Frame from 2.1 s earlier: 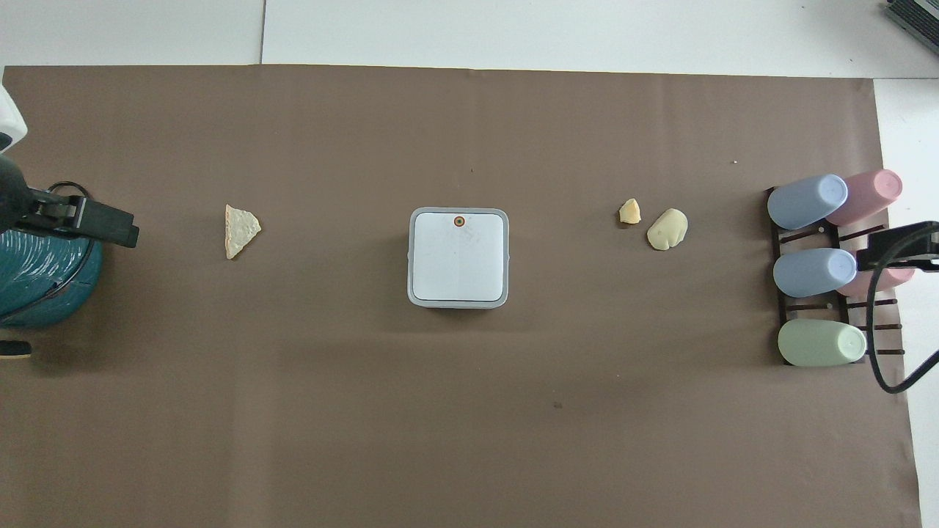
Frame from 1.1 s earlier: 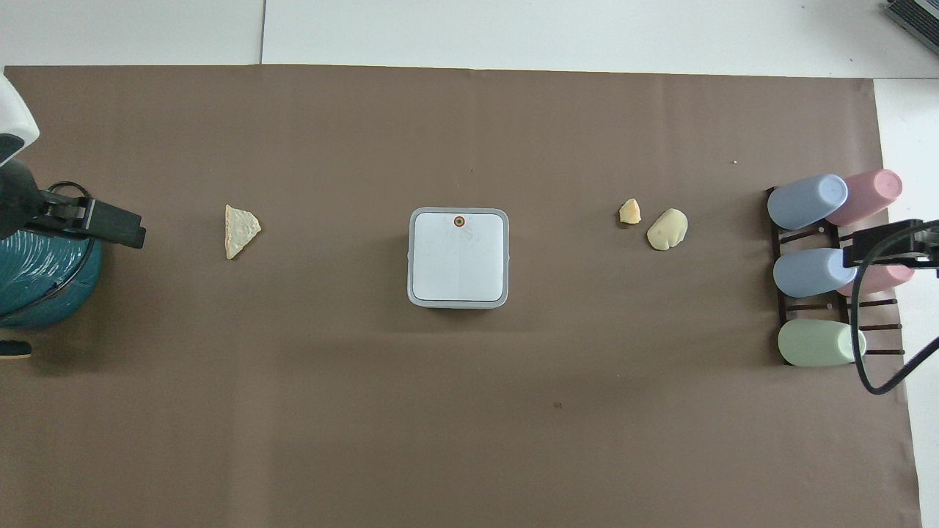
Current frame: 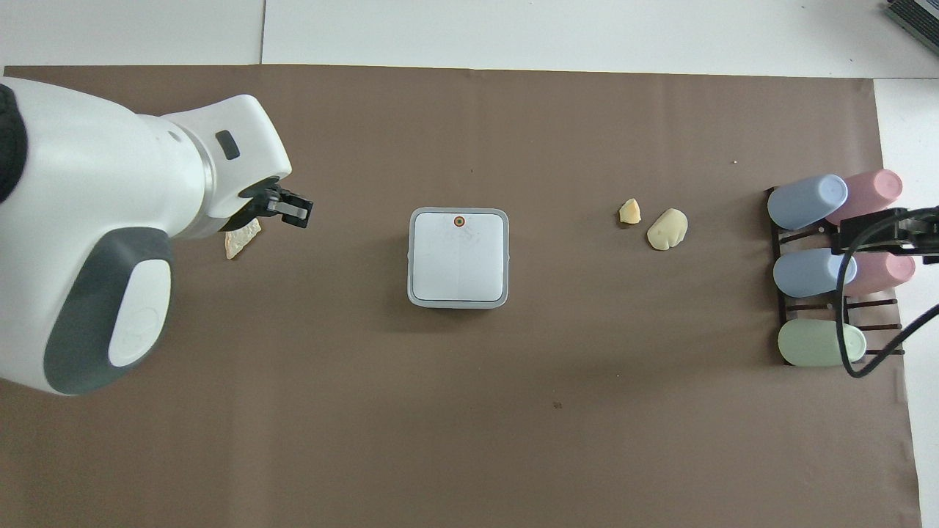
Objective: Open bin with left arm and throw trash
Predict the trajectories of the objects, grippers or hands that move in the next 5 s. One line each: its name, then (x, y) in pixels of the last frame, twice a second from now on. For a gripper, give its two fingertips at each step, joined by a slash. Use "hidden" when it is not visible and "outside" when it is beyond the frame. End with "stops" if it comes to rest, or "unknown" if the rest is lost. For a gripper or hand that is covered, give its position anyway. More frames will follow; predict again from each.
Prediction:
small bread scrap: (629, 213) (629, 213) (629, 213) hidden hidden hidden hidden (558, 216) (475, 243) hidden hidden
robot's left gripper: (292, 200)/(273, 194) (389, 195)/(389, 195) (429, 202)/(428, 202) (451, 209)/(450, 209) (459, 215)/(458, 215) (458, 215)/(458, 215) (436, 231)/(435, 231) (364, 242)/(363, 242) (276, 210)/(272, 209) (258, 193)/(202, 189) (231, 209)/(174, 202)
robot's right gripper: (926, 254)/(840, 246) (819, 207)/(749, 208) (711, 190)/(655, 201) (659, 202)/(612, 217) (644, 204)/(609, 217) (628, 209)/(622, 212) (632, 195)/(628, 195) (556, 206)/(552, 205) (474, 234)/(470, 233) (471, 252)/(451, 243) (492, 251)/(441, 227)

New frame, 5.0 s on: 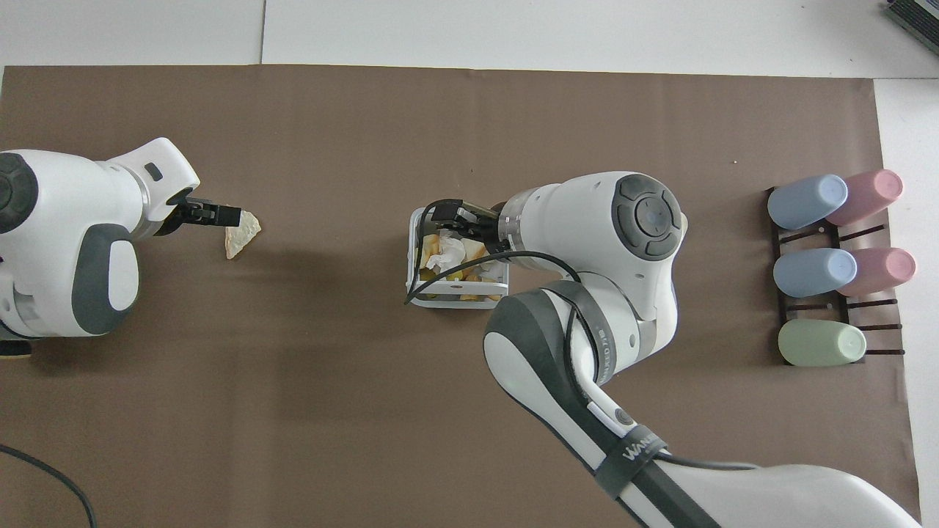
triangular bread piece: (239, 230) (239, 230) (239, 229) (239, 224) (236, 221) (225, 207) (239, 195) (329, 193) (401, 203) (459, 226) (468, 250)
pale dumpling: hidden (668, 229) (668, 229) (668, 229) (668, 229) (673, 223) (683, 206) (679, 194) (670, 190) (660, 190) (625, 192)
robot's left gripper: (230, 211)/(173, 203) (240, 242)/(189, 229) (245, 253)/(199, 241) (232, 246)/(222, 243) (221, 237)/(216, 235) (206, 230)/(201, 228) (213, 216)/(208, 214) (325, 223)/(319, 221) (409, 233)/(404, 230) (448, 253)/(425, 236) (427, 251)/(375, 218)
robot's right gripper: (493, 250)/(442, 225) (632, 190)/(576, 176) (691, 205)/(638, 201) (696, 220)/(648, 217) (675, 227)/(656, 226) (671, 220)/(663, 219) (686, 203)/(677, 203) (678, 185)/(669, 183) (668, 184)/(659, 182) (654, 182)/(645, 179) (635, 177)/(626, 173)

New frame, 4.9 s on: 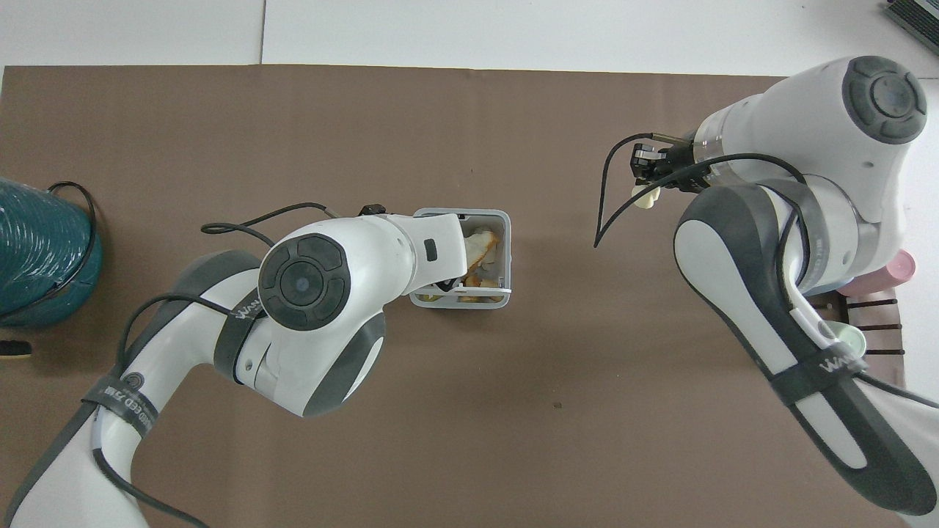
pale dumpling: (648, 188) (550, 207) (469, 233) (440, 254) (433, 249) (431, 249) (431, 242) stops
robot's left gripper: (443, 253)/(393, 219) (346, 239)/(289, 214) (230, 245)/(163, 230) (144, 233)/(67, 225) (124, 221)/(43, 211) (132, 248)/(52, 241) stops
robot's right gripper: (645, 180)/(636, 177) (562, 188)/(554, 182) (458, 231)/(451, 224) (451, 248)/(443, 243) (439, 267)/(429, 263) (462, 270)/(418, 248) (481, 249)/(430, 226) (608, 176)/(546, 159) (744, 178)/(671, 165) (869, 219)/(787, 210) outside/(876, 255)

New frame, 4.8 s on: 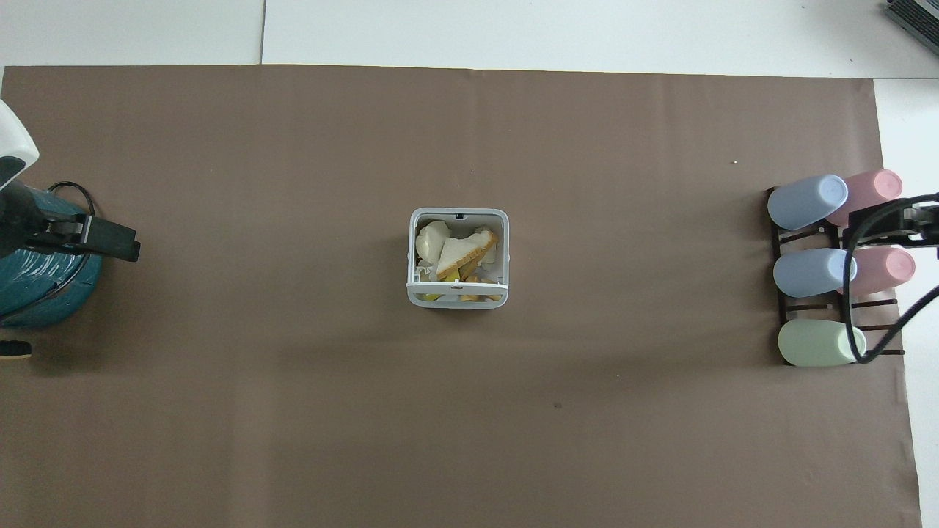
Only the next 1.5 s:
robot's right gripper: (937, 248)/(849, 238) outside/(880, 254) outside/(860, 254) (938, 267)/(853, 257)

